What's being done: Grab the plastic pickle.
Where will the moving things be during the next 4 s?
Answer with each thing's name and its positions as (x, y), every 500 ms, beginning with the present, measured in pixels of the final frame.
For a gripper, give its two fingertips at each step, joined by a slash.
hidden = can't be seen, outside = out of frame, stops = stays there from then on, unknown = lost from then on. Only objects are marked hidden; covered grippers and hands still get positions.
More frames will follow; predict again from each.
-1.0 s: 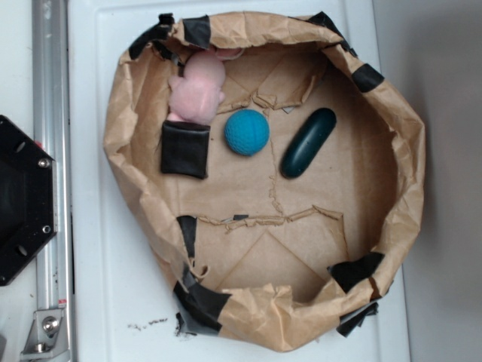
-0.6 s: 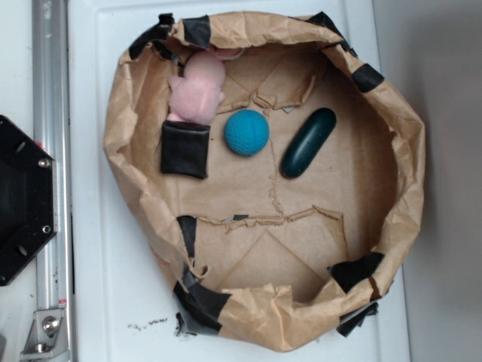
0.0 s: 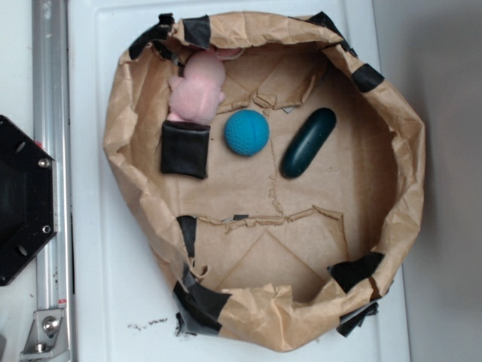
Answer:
dark green plastic pickle: (308, 143) (308, 143) hidden hidden hidden hidden (316, 146) (311, 150) (304, 158)
black robot gripper: outside outside outside (265, 166)/(256, 94) (279, 169)/(269, 102) (296, 172)/(285, 112) (313, 175)/(301, 121) (311, 183)/(302, 131) (298, 195)/(292, 142)

